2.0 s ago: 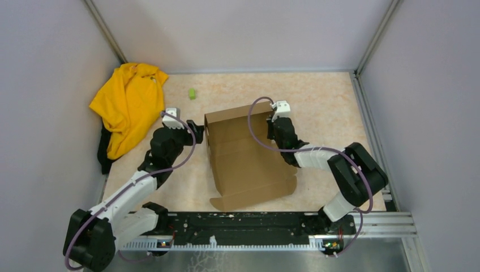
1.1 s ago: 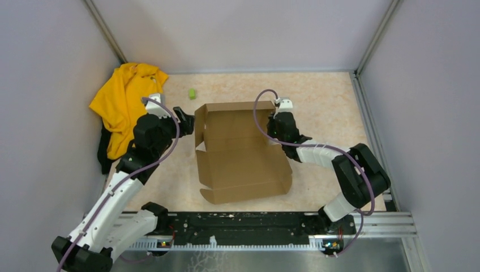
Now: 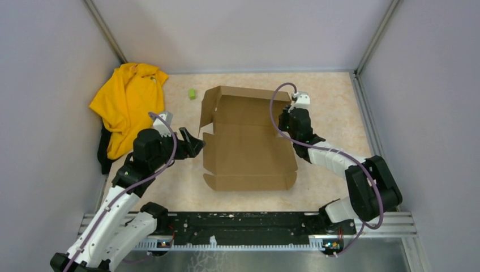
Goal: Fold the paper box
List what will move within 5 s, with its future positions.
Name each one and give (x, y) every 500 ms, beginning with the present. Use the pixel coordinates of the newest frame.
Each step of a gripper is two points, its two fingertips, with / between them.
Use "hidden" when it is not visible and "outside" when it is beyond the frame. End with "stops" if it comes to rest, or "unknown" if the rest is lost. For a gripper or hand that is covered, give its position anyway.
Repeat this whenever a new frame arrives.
brown cardboard box: (247, 139) (247, 138) (246, 136) (246, 132) (247, 129) (248, 127) (248, 128) (250, 130) (252, 137) (255, 144) (255, 148)
robot's left gripper: (190, 143)/(204, 142) (195, 149)/(208, 148) (201, 151)/(205, 151) (202, 148)/(204, 148) (202, 143)/(204, 143) (203, 143)/(204, 144) (204, 145)/(203, 148) (198, 134)/(201, 140) (185, 130)/(194, 132) (194, 121)/(204, 126) (198, 119)/(209, 125)
robot's right gripper: (281, 115)/(282, 115) (281, 114)/(282, 114) (281, 112)/(282, 112) (282, 108)/(283, 108) (285, 104)/(285, 104) (287, 101)/(287, 101) (285, 100)/(286, 101) (285, 102)/(286, 102) (287, 106)/(288, 106) (285, 110)/(285, 110) (281, 114)/(282, 114)

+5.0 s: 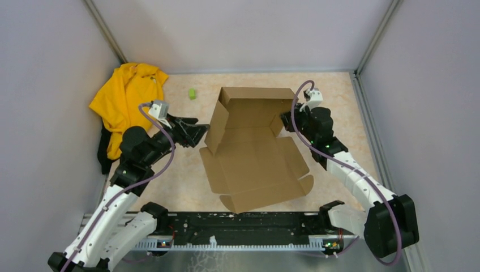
brown cardboard box: (255, 149) (251, 153) (246, 155) (244, 160) (241, 162) (239, 164) stops
robot's left gripper: (198, 119)/(209, 125) (202, 126)/(214, 131) (205, 138)/(218, 141) (200, 143)/(213, 146) (202, 144)/(214, 146) (206, 145)/(213, 146) (204, 144)/(218, 146) (205, 141)/(213, 143) (207, 141)/(211, 142) (203, 140)/(217, 141) (205, 142)/(213, 143)
robot's right gripper: (281, 114)/(282, 114) (276, 118)/(276, 118) (274, 122)/(275, 122) (274, 131)/(274, 131) (271, 135)/(272, 135) (271, 137)/(271, 136) stops

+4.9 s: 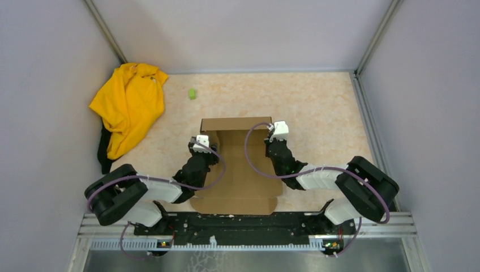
brown cardboard box: (236, 166) (235, 166) (237, 171) (238, 170) (239, 170) (238, 171) (238, 170) (247, 163) (251, 155) (253, 160) (251, 162)
robot's left gripper: (203, 142)/(215, 143) (205, 140)/(208, 140) (203, 141)/(211, 141) (205, 140)/(205, 140) (200, 141)/(209, 138) (200, 144)/(206, 143) (200, 143)/(210, 141) (202, 125)/(220, 124) (185, 113)/(202, 111) (205, 130)/(220, 130) (206, 129)/(221, 130)
robot's right gripper: (269, 138)/(270, 138) (270, 140)/(270, 140) (267, 141)/(268, 141) (269, 141)/(269, 141) (271, 141)/(272, 141) (270, 141)/(270, 141) (269, 140)/(269, 140) (270, 132)/(270, 132) (258, 120)/(259, 119) (262, 132)/(262, 131) (259, 135)/(260, 134)

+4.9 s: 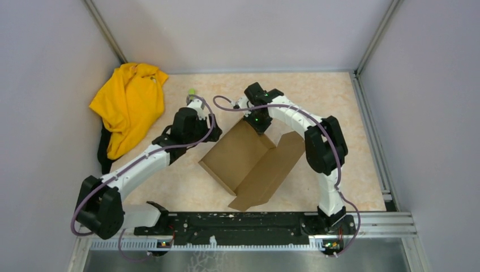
brown cardboard box: (252, 162) (247, 159) (239, 156) (241, 151) (243, 147) (244, 147) (246, 145) (247, 144) (246, 145) (247, 149) (261, 147)
robot's left gripper: (206, 130)/(221, 131) (211, 134)/(224, 135) (218, 144)/(221, 145) (213, 146)/(217, 146) (208, 156)/(217, 154) (213, 154)/(222, 151) (214, 157)/(224, 153) (218, 129)/(224, 128) (214, 143)/(214, 143) (221, 165)/(221, 165) (237, 176)/(237, 176)
robot's right gripper: (260, 135)/(260, 134) (258, 134)/(258, 134) (254, 133)/(256, 131) (260, 94)/(272, 89) (274, 97)/(288, 94) (273, 103)/(295, 99) (294, 86)/(321, 87) (301, 130)/(304, 130) (288, 142)/(290, 142) (275, 143)/(276, 143) (260, 111)/(261, 111)

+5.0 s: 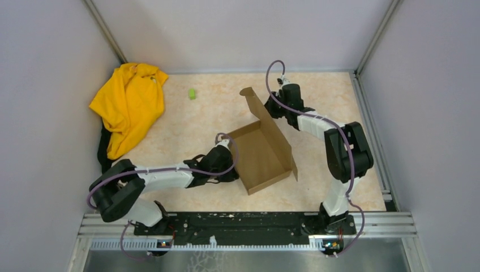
brown cardboard box: (262, 147) (262, 147) (263, 147) (263, 147) (262, 143) (261, 136) (258, 132) stops
robot's left gripper: (237, 176)/(237, 176) (231, 161)/(238, 161) (230, 131)/(241, 136) (221, 132)/(230, 138) (225, 137)/(231, 140) (222, 136)/(225, 138) (215, 136)/(220, 137) (213, 134)/(227, 134) (214, 125)/(229, 126) (220, 115)/(235, 118) (223, 110)/(238, 113)
robot's right gripper: (261, 111)/(261, 111) (301, 120)/(302, 120) (307, 138)/(309, 138) (305, 138)/(307, 139) (305, 138)/(307, 139) (309, 136)/(312, 138) (316, 132)/(320, 133) (318, 123)/(327, 126) (303, 123)/(309, 124) (284, 132)/(289, 131) (264, 151)/(277, 150)

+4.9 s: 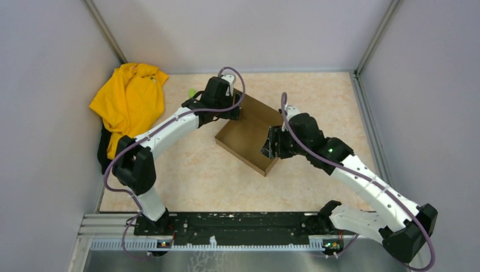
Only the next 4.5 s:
brown cardboard box: (256, 131) (260, 123) (274, 109) (275, 107) (275, 107) (275, 107) (275, 107) (275, 107) (276, 109) (273, 113)
robot's left gripper: (224, 110)/(238, 113) (220, 116)/(235, 119) (214, 120)/(228, 123) (209, 114)/(226, 116) (217, 116)/(228, 117) (217, 111)/(228, 110) (225, 101)/(230, 100) (234, 101)/(237, 100) (240, 103)/(243, 103) (236, 118)/(240, 118)
robot's right gripper: (262, 150)/(274, 148) (270, 153)/(279, 154) (275, 156)/(286, 156) (276, 135)/(296, 136) (313, 128)/(326, 137) (320, 132)/(329, 144) (309, 136)/(311, 142) (303, 133)/(304, 136) (301, 125)/(302, 128) (301, 124)/(302, 127)

